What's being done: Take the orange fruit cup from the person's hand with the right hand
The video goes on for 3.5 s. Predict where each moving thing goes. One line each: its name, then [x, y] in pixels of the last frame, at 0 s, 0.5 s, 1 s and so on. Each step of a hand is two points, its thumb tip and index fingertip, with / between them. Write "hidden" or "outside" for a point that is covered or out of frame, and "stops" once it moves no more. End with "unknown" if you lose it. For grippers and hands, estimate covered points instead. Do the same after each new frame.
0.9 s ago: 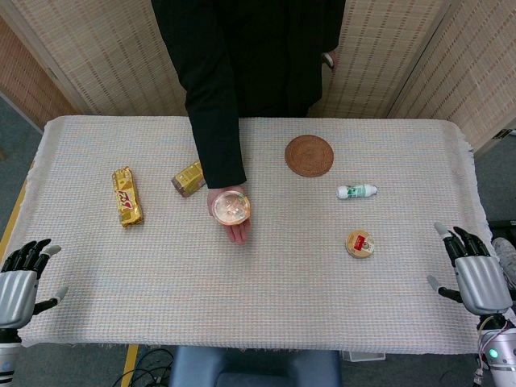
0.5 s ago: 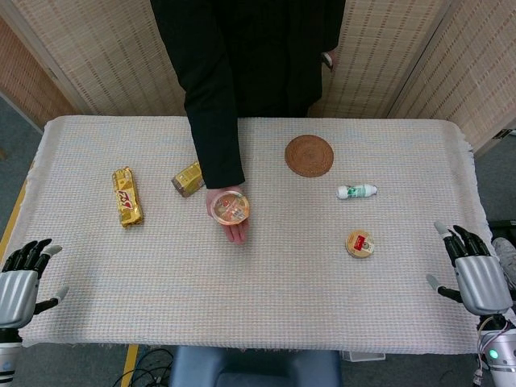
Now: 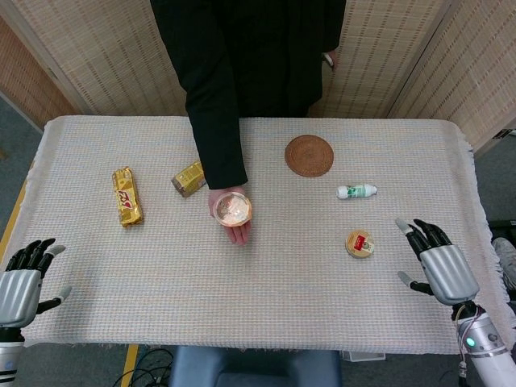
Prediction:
orange fruit cup: [232, 210] [237, 210] [236, 212] [235, 213] [239, 211] [292, 214] [310, 217] [306, 216]
left robot hand: [70, 287]/[64, 248] [64, 293]/[56, 253] [57, 299]/[49, 260] [49, 304]/[41, 264] [52, 303]/[44, 264] [58, 300]/[51, 260] stops
right robot hand: [399, 273]/[397, 219] [315, 260]/[290, 214] [266, 245]/[236, 202] [235, 234]/[207, 197] [239, 229]/[217, 197] [294, 231]/[271, 201] [312, 237]/[291, 203] [324, 231]/[306, 194]

